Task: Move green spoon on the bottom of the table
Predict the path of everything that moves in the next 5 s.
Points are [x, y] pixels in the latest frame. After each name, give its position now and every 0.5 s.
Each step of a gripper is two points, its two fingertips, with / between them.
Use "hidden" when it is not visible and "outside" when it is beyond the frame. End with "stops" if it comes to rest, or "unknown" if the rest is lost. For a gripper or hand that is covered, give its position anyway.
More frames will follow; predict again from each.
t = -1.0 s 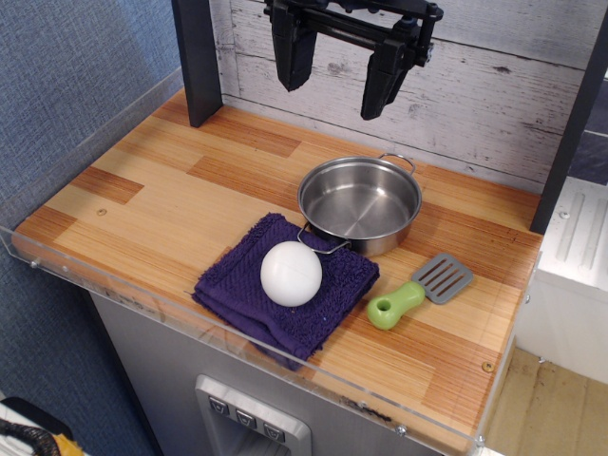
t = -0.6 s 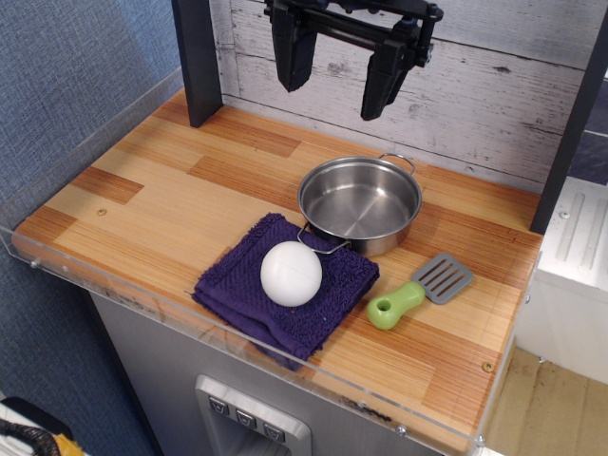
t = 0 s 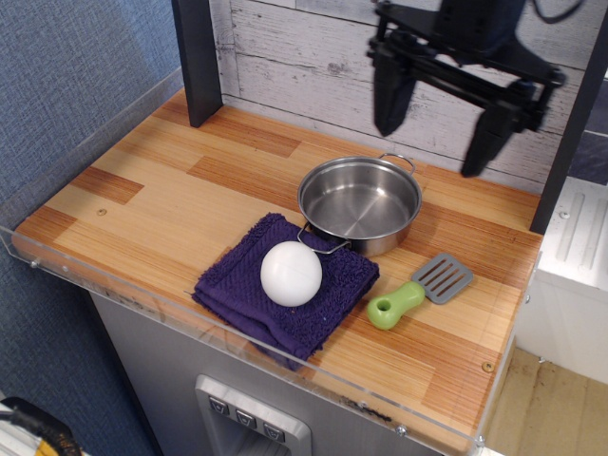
spatula with green handle: [420, 291] [420, 291] [420, 291] [420, 291] [420, 291] [422, 294] [430, 302] [426, 247] [419, 149] [284, 146] [225, 161]
black robot gripper: [385, 135]/[468, 176] [390, 190]/[464, 240] [349, 228]/[414, 278] [356, 257]/[418, 308] [378, 285]/[441, 333] [389, 297]/[443, 341] [403, 308]/[434, 334] [398, 255]/[431, 280] [389, 160]/[427, 184] [259, 158]/[294, 177] [201, 172]/[232, 188]

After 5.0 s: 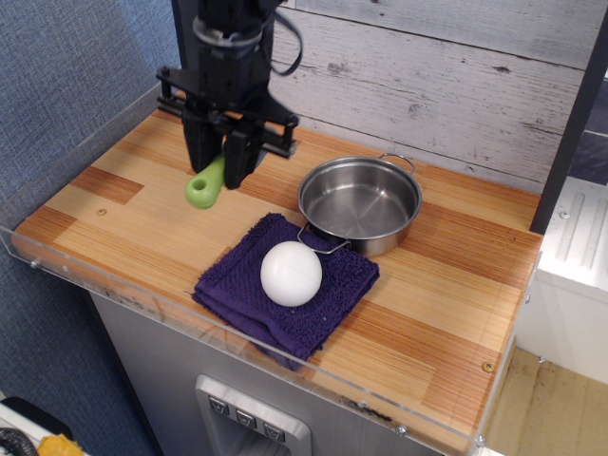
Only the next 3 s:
spatula with green handle: [225, 161] [190, 165] [133, 184] [118, 202] [116, 210] stops
black robot gripper: [201, 172]/[232, 188] [169, 172]/[195, 187] [112, 189]/[139, 201] [93, 209]/[121, 222] [87, 218]/[118, 230] [79, 187]/[132, 205] [68, 118]/[136, 139]

